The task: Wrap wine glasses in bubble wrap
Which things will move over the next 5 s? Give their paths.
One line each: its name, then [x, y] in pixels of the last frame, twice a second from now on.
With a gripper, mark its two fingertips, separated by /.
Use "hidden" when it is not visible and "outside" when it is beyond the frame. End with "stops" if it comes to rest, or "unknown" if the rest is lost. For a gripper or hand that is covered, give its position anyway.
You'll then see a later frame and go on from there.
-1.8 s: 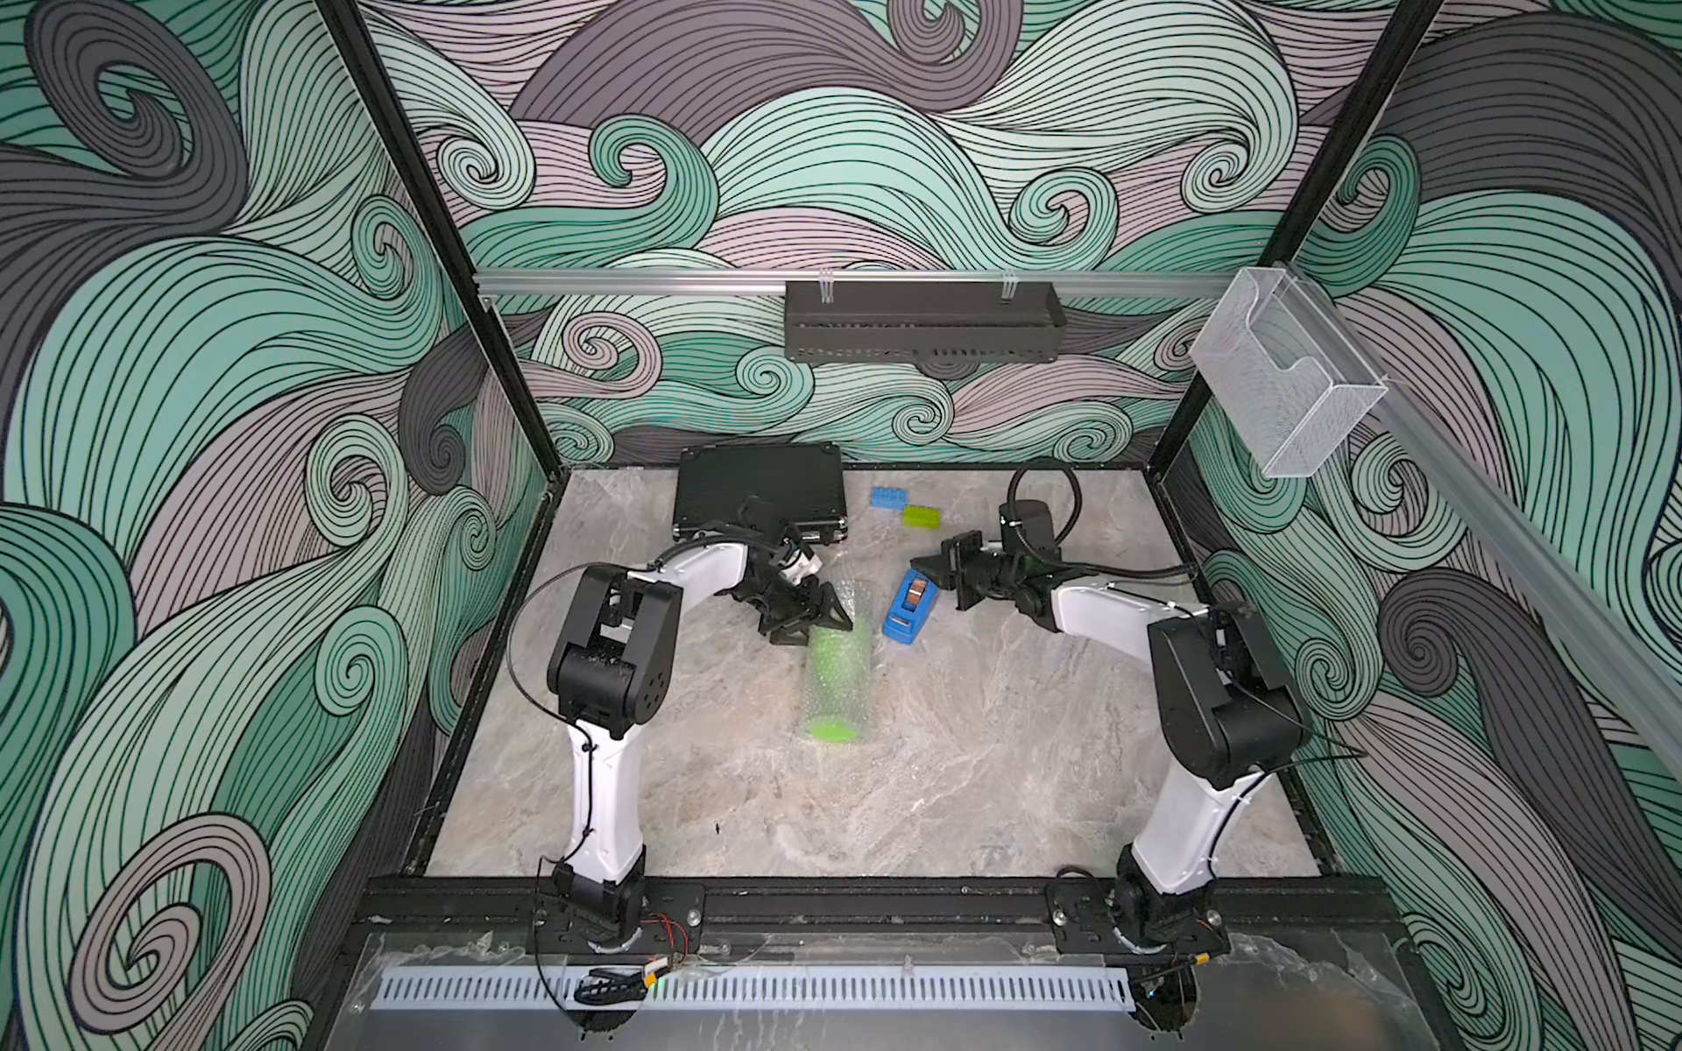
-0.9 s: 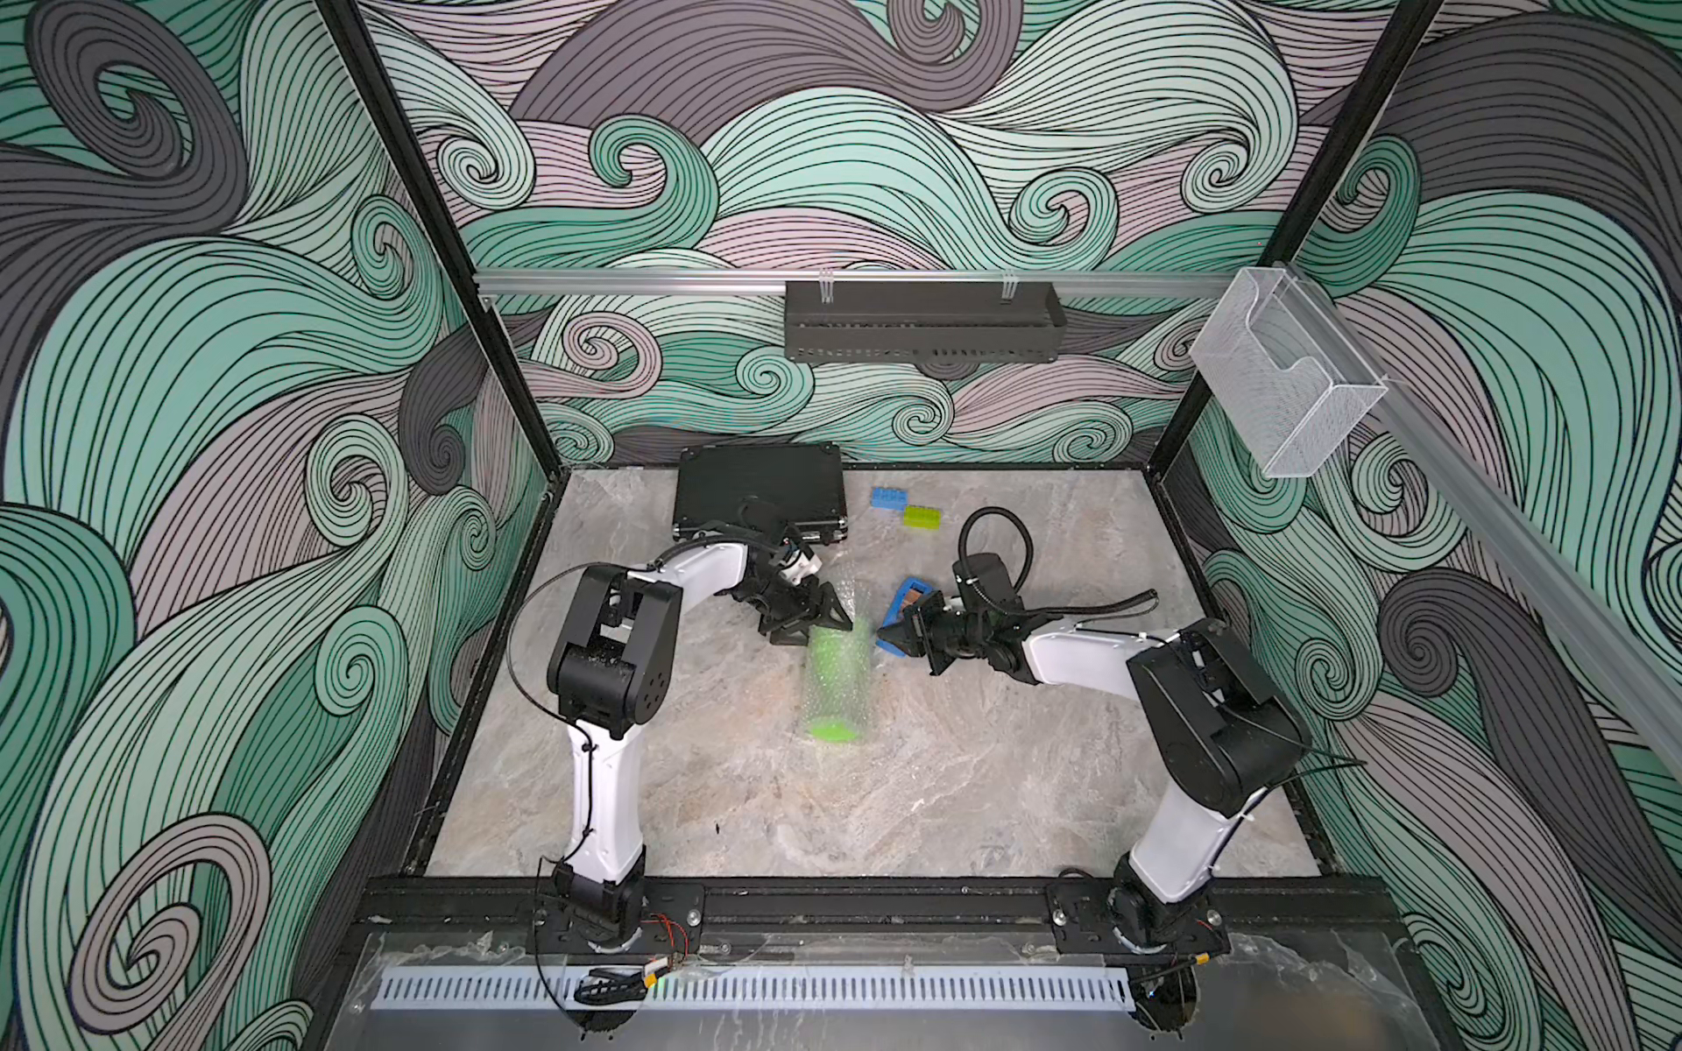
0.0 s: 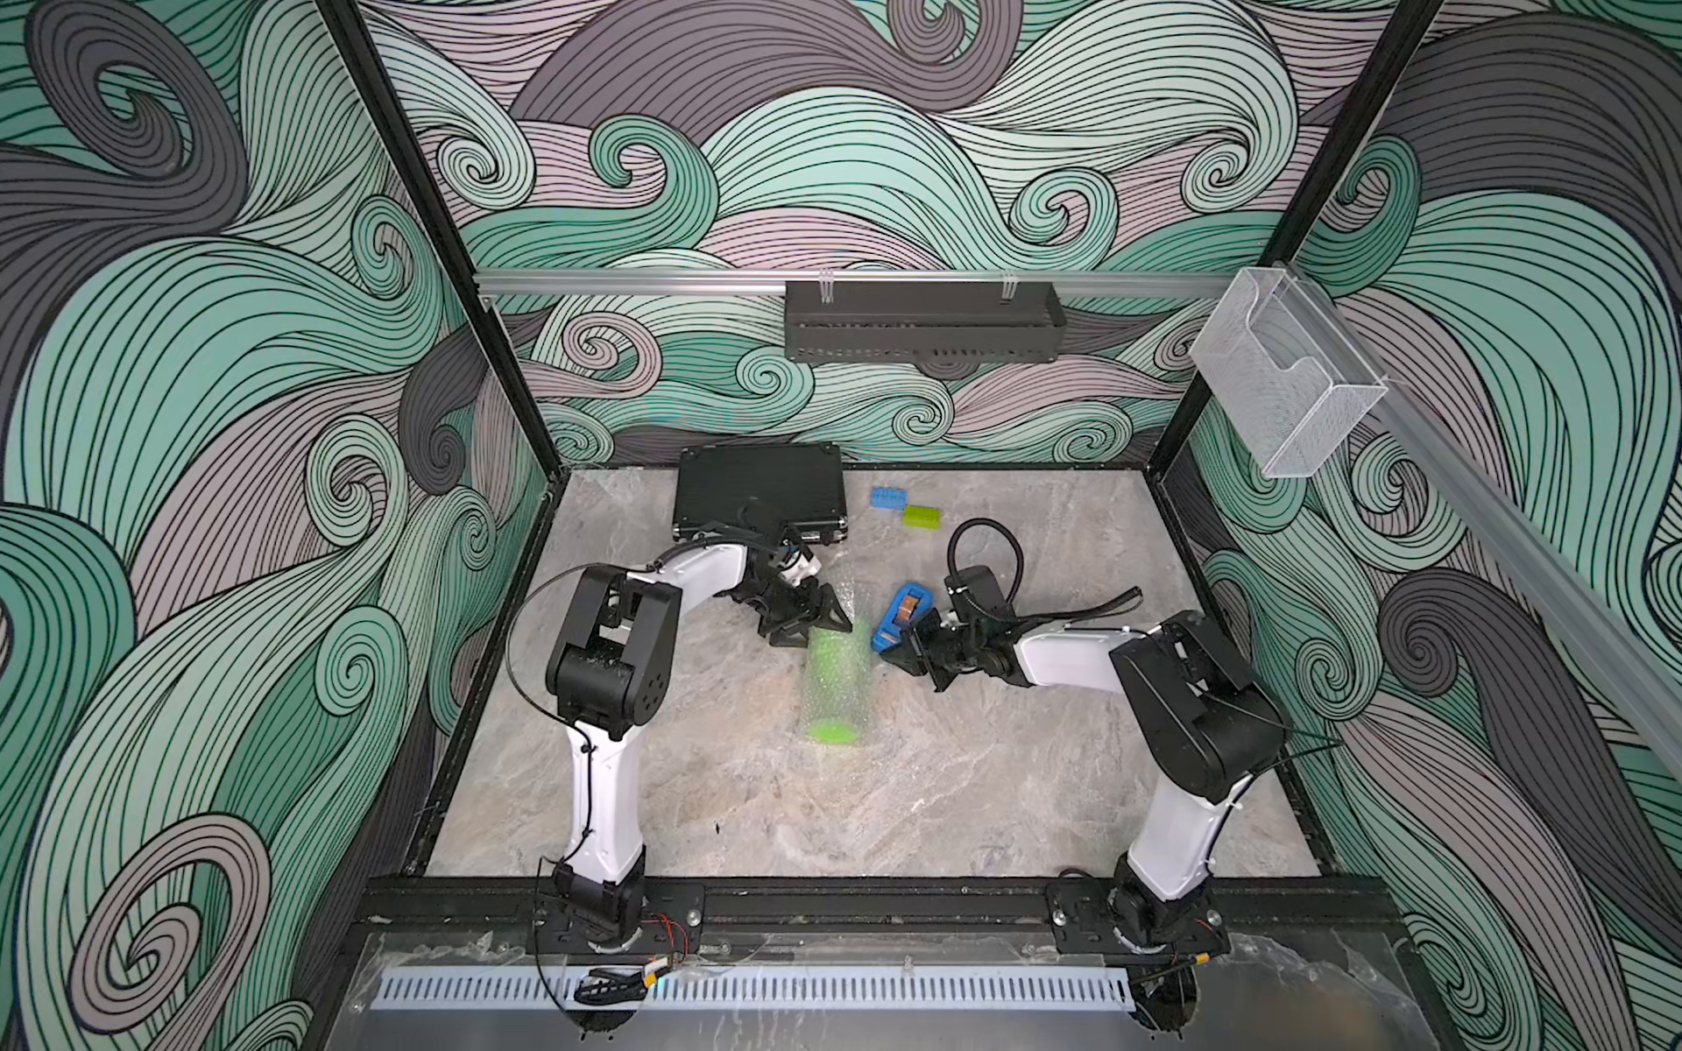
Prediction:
robot's right gripper: [886, 655]/[887, 656] [945, 660]/[946, 661] [886, 594]/[886, 595] [857, 628]/[857, 629] [858, 637]/[859, 638] [861, 651]/[861, 652] [873, 653]/[882, 661] [871, 628]/[872, 629] [841, 659]/[842, 659] [871, 632]/[874, 633] [856, 648]/[858, 649]

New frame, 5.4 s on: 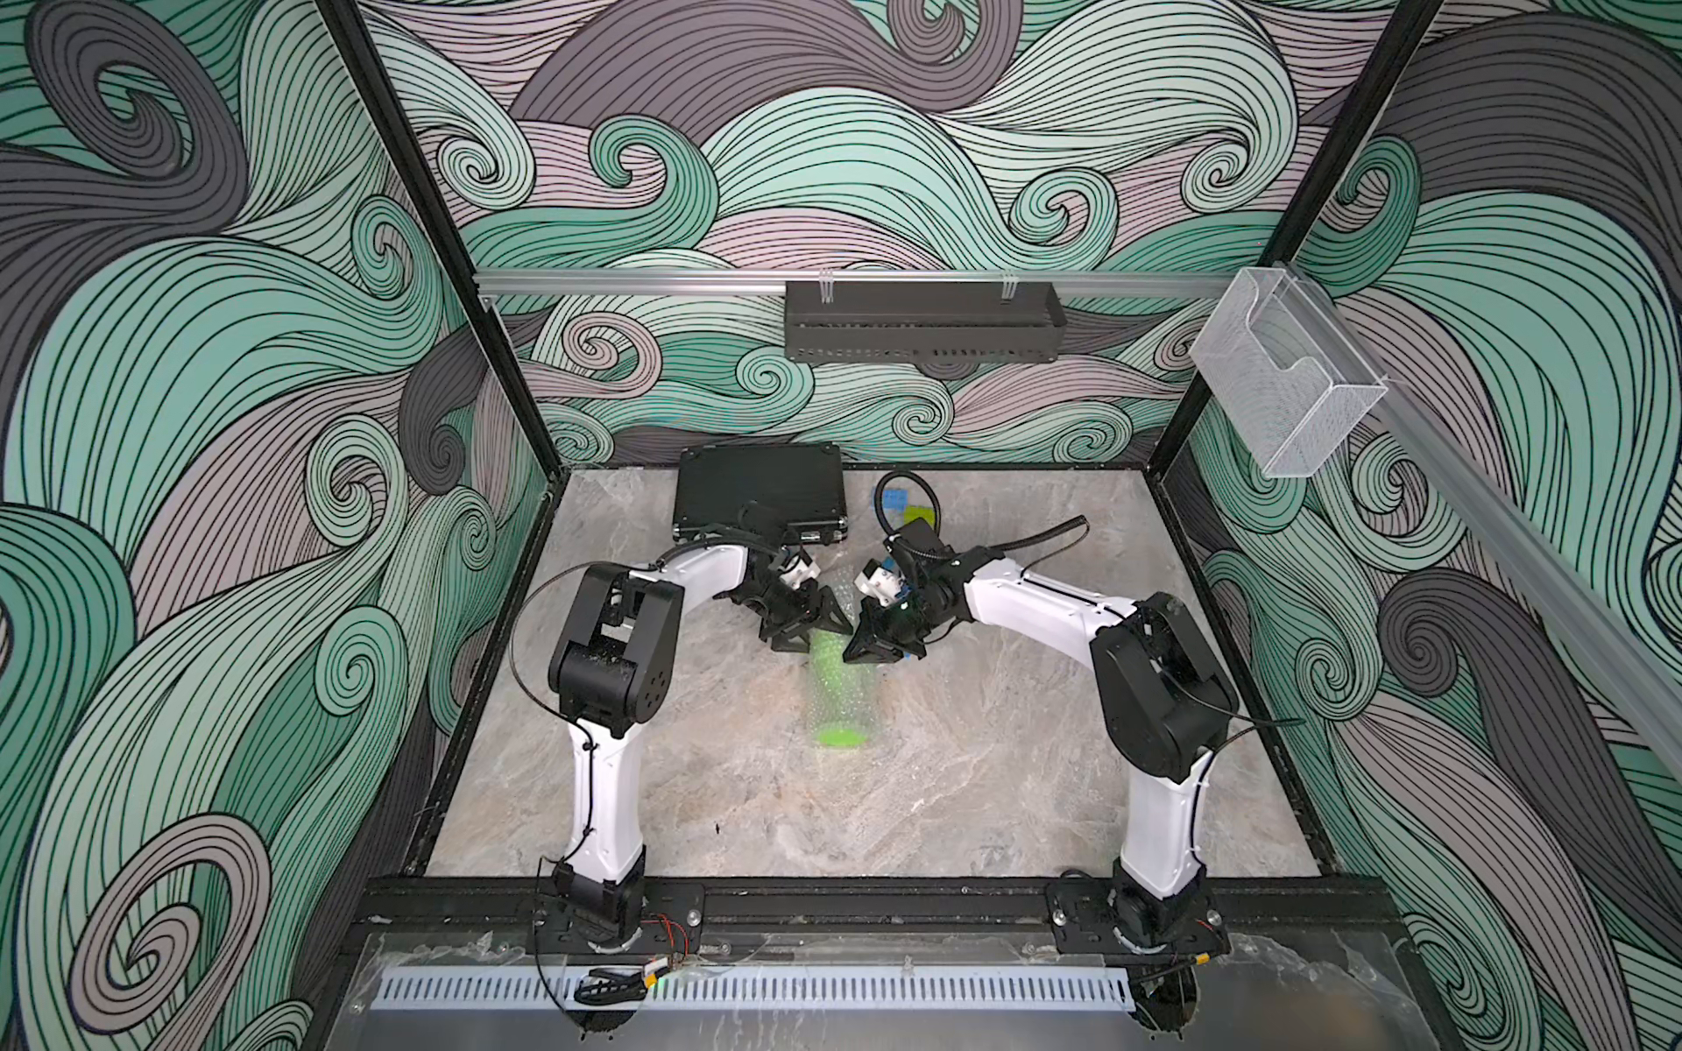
green wine glass in bubble wrap: [838, 673] [838, 673] [838, 673] [838, 673] [836, 673] [836, 673] [829, 689] [810, 691] stops
robot's left gripper: [817, 652]/[849, 636] [817, 651]/[849, 636] [817, 652]/[849, 636] [818, 651]/[849, 636] [817, 651]/[849, 636] [818, 651]/[849, 636] [812, 661]/[854, 643] [781, 642]/[829, 623] [766, 650]/[812, 629] stops
robot's right gripper: [845, 659]/[847, 659] [865, 639]/[867, 640] [854, 663]/[855, 663] [869, 640]/[871, 641] [858, 650]/[859, 650] [870, 646]/[871, 646] [867, 645]/[876, 649] [845, 656]/[882, 668] [805, 706]/[849, 711] [815, 715]/[852, 708] [824, 760]/[831, 730]

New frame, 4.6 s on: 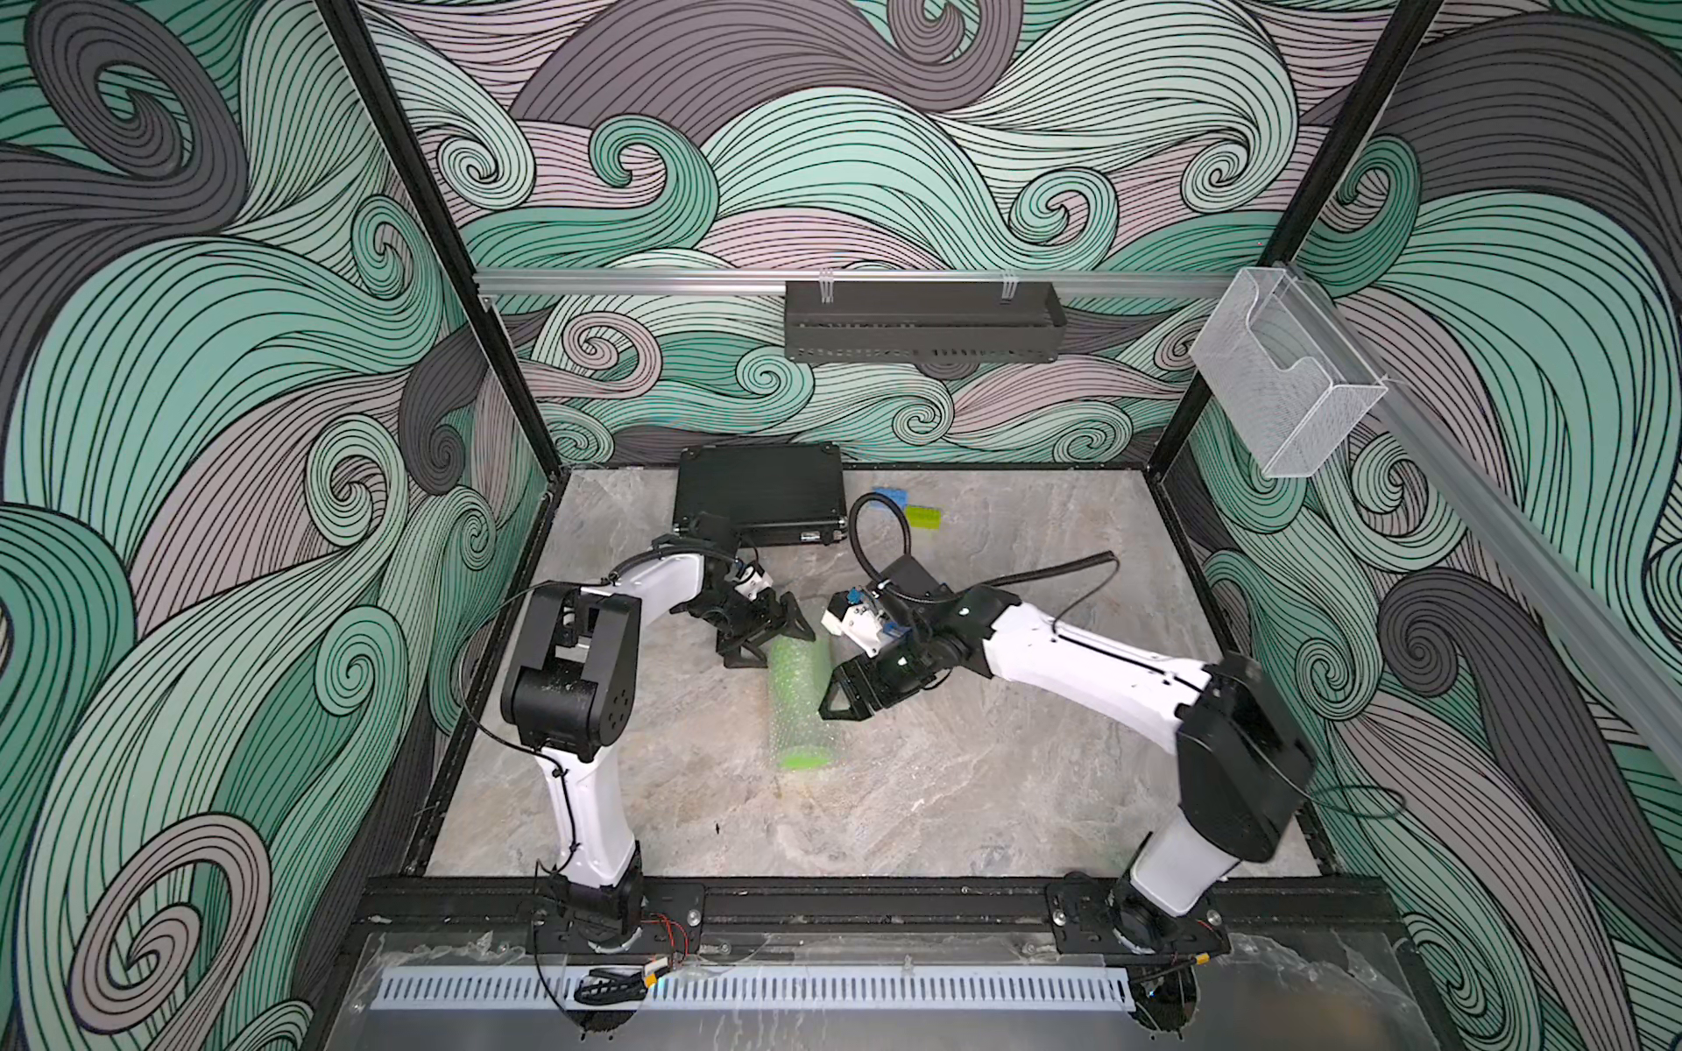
green wine glass in bubble wrap: [802, 696] [800, 696] [795, 695] [798, 672] [810, 608] [819, 554] [811, 567] [802, 586] [795, 605] stops
robot's left gripper: [770, 661]/[811, 637] [772, 662]/[812, 637] [772, 662]/[812, 637] [765, 622]/[811, 597] [738, 534]/[778, 516] [754, 550]/[779, 516] [761, 558]/[782, 523] [762, 578]/[780, 558] [758, 597]/[764, 593] [752, 603]/[754, 602] [743, 569]/[745, 569]
robot's right gripper: [822, 715]/[854, 701] [820, 761]/[826, 730] [805, 757]/[805, 736] [819, 724]/[819, 722] [840, 646]/[840, 645] [829, 632]/[829, 630] [825, 640]/[825, 638] [820, 656]/[820, 655] [823, 669]/[822, 668] [804, 699]/[794, 670] [850, 647]/[876, 605]

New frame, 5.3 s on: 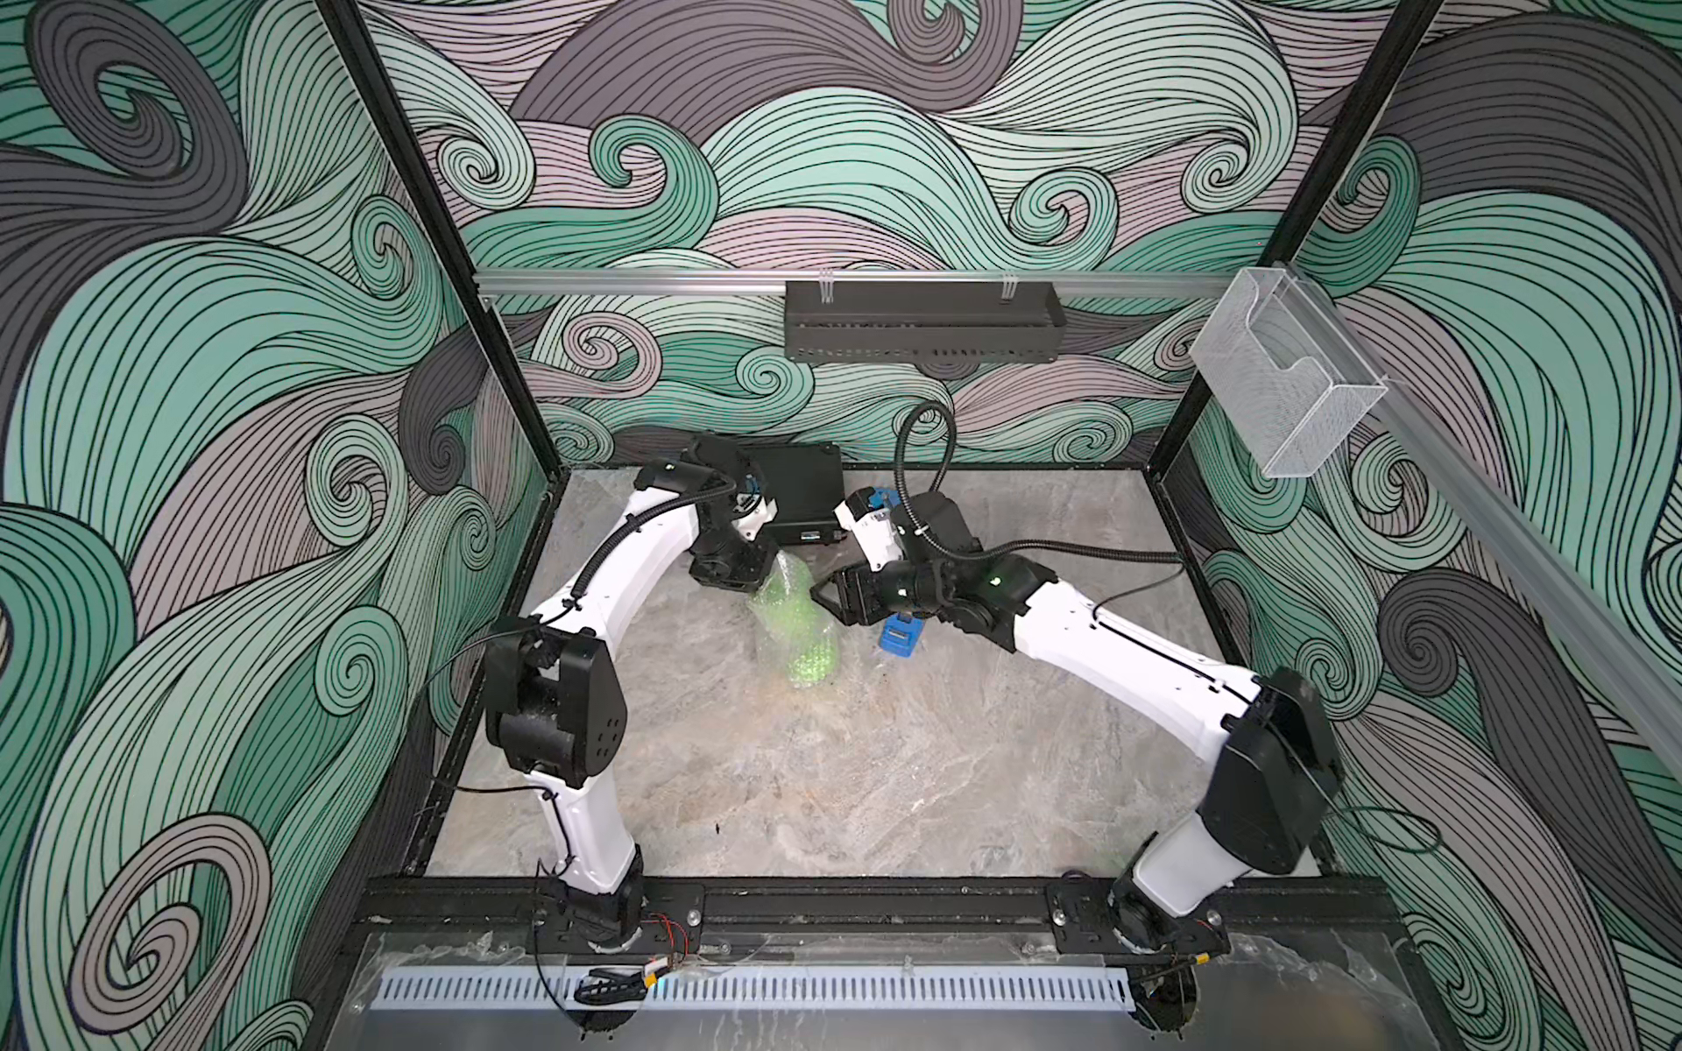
robot's left gripper: [760, 587]/[762, 587] [776, 597]/[778, 597] [789, 600]/[792, 601] [793, 609]/[816, 613] [785, 600]/[821, 601] [787, 620]/[813, 620] [785, 620]/[811, 620] [785, 618]/[814, 619] [745, 559]/[802, 565] [650, 615]/[711, 617] [630, 624]/[691, 624]
robot's right gripper: [811, 595]/[842, 582] [803, 609]/[836, 611] [813, 612]/[842, 617] [827, 621]/[853, 625] [837, 621]/[861, 622] [832, 622]/[865, 623] [836, 567]/[872, 574] [829, 612]/[858, 613] [832, 610]/[870, 607] [910, 540]/[972, 537] [1027, 610]/[1090, 607]

